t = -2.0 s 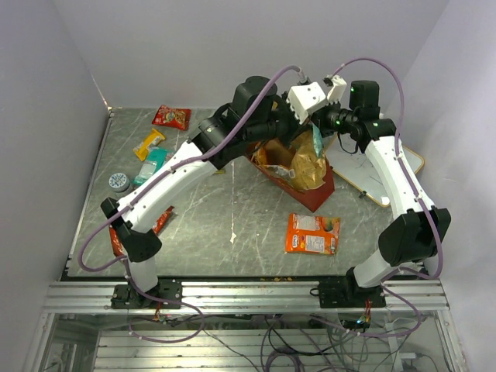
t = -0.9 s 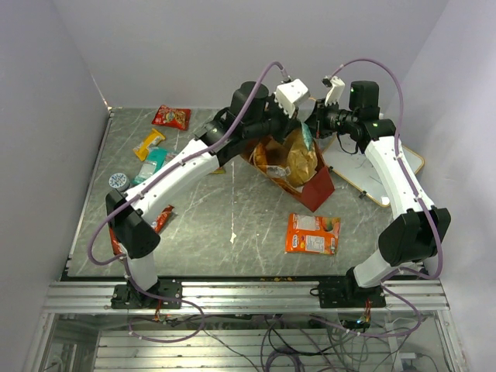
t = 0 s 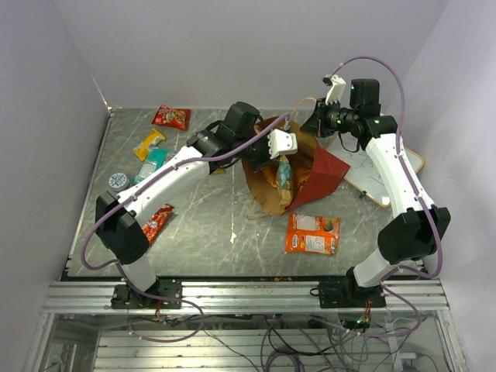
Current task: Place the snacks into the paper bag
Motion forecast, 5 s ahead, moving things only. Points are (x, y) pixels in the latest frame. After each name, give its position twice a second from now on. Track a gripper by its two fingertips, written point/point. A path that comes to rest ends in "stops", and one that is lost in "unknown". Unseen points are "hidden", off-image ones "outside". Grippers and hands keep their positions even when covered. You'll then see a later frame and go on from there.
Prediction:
red paper bag: (293, 167) (299, 164) (302, 165) (303, 159) (303, 160) (304, 160) (305, 160) (305, 160) (304, 160) (300, 159) (296, 155)
gold and teal chip bag: (284, 174) (261, 169) (264, 172) (261, 158) (262, 161) (262, 159) (267, 155) (268, 154) (269, 152) (270, 143) (274, 137)
robot's left gripper: (280, 161)/(280, 163) (274, 171)/(273, 183) (243, 156)/(252, 171) (230, 189)/(245, 198) (235, 187)/(249, 194) (239, 182)/(251, 187) (247, 177)/(252, 179) (250, 172)/(258, 175) (255, 171)/(255, 171) (265, 152)/(265, 152) (277, 135)/(277, 135)

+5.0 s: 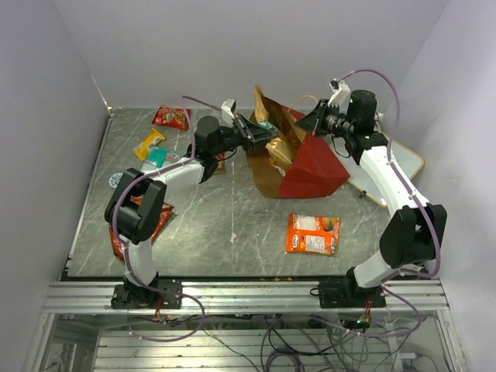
red paper bag: (295, 154) (294, 152) (294, 150) (295, 150) (292, 151) (288, 153) (288, 152) (287, 148) (285, 157) stops
gold and teal chip bag: (274, 137) (276, 149) (279, 153) stops
robot's left gripper: (278, 135)/(278, 135) (288, 164)/(288, 163) (284, 167)/(296, 163) (269, 169)/(284, 178) (235, 136)/(253, 153) (229, 163)/(245, 170) (244, 163)/(244, 163) (250, 150)/(250, 150) (245, 150)/(245, 150) (246, 147)/(248, 145) (242, 137)/(251, 131)
robot's right gripper: (296, 123)/(297, 123) (301, 117)/(302, 117) (304, 114)/(305, 114) (308, 112)/(309, 112) (305, 113)/(306, 113) (300, 118)/(301, 118) (302, 118)/(303, 118) (306, 118)/(307, 117) (304, 123)/(305, 122) (304, 119)/(305, 118) (305, 117)/(307, 116)

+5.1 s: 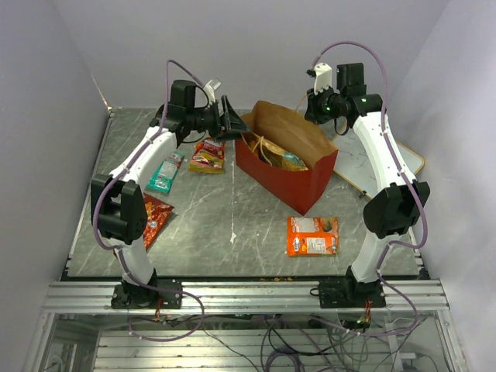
red Doritos bag: (140, 226) (140, 226) (140, 226) (140, 226) (140, 226) (143, 225) (151, 182) (168, 117) (232, 95) (278, 125) (292, 139)
robot's left gripper: (241, 137)/(250, 131) (229, 139)/(242, 136) (156, 153)/(177, 162) (101, 212)/(122, 215) (111, 225)/(126, 226) (124, 225)/(124, 225) (132, 191)/(132, 191) (146, 115)/(146, 115) (212, 90)/(212, 90) (264, 103)/(264, 103) (282, 114)/(282, 114)
robot's right gripper: (305, 117)/(307, 116) (304, 121)/(308, 118) (303, 124)/(304, 124) (301, 126)/(302, 126) (301, 127)/(301, 126) (300, 127)/(301, 127) (297, 129)/(297, 129) (294, 130)/(295, 130) (290, 130)/(291, 129) stops

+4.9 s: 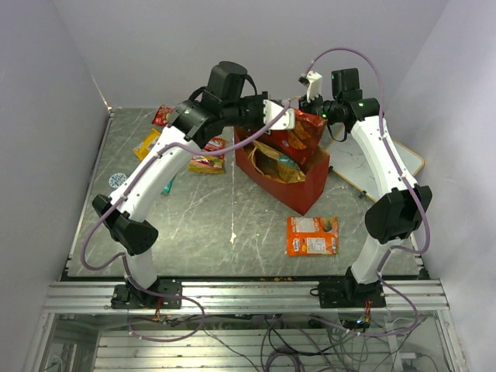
red Doritos bag: (291, 136) (298, 150) (296, 153) (285, 156) (280, 157) stops
red and yellow snack packet: (208, 155) (208, 155) (208, 155) (208, 155) (208, 155) (208, 155) (208, 155) (208, 155) (208, 155) (208, 152) (194, 129)
robot's left gripper: (278, 113)/(278, 113) (290, 131)/(290, 131) (288, 133)/(288, 133) (274, 155)/(273, 159) (271, 133)/(270, 150) (196, 99)/(212, 115) (160, 131)/(176, 137) (179, 160)/(194, 163) (191, 165)/(198, 166) (197, 162)/(197, 162) (188, 130)/(188, 130)

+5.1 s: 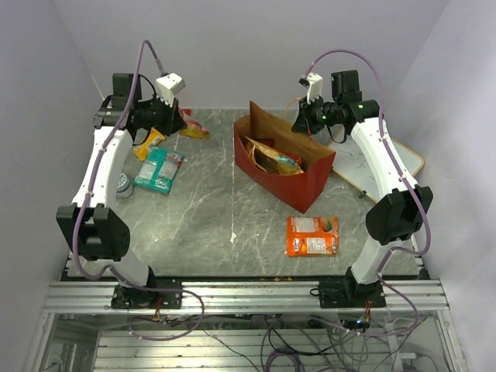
red paper bag: (284, 157) (283, 157) (271, 166) (277, 162) (280, 161) stops
gold and teal chip bag: (275, 158) (274, 160) (262, 173) (266, 170) (269, 169) (271, 168) (271, 165) stops
red and yellow snack packet: (191, 126) (228, 113) (272, 122) (280, 139) (285, 149) (289, 159) stops
robot's left gripper: (188, 126)/(188, 126) (223, 108)/(223, 108) (268, 115)/(268, 115) (275, 137)/(275, 137) (291, 150)/(293, 152) (284, 141)/(296, 157) (221, 113)/(237, 126) (151, 113)/(170, 117) (141, 158)/(156, 161) (143, 166)/(157, 169) (152, 168)/(154, 169)

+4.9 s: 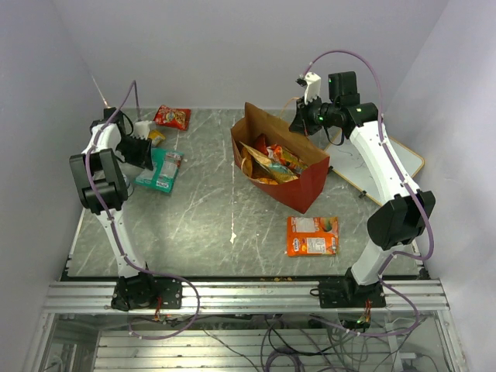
teal snack pouch: (160, 170) (166, 158) (194, 122) (248, 105) (264, 121) (273, 132) (274, 131) (271, 142) (272, 148) (272, 151) (273, 152)
robot's left gripper: (151, 169)/(154, 169) (156, 160)/(156, 160) (186, 120)/(186, 120) (232, 101)/(232, 101) (253, 115)/(253, 115) (268, 126)/(268, 126) (274, 122)/(274, 122) (266, 137)/(264, 142) (268, 134)/(264, 143) (280, 131)/(280, 149) (289, 136)/(291, 144)

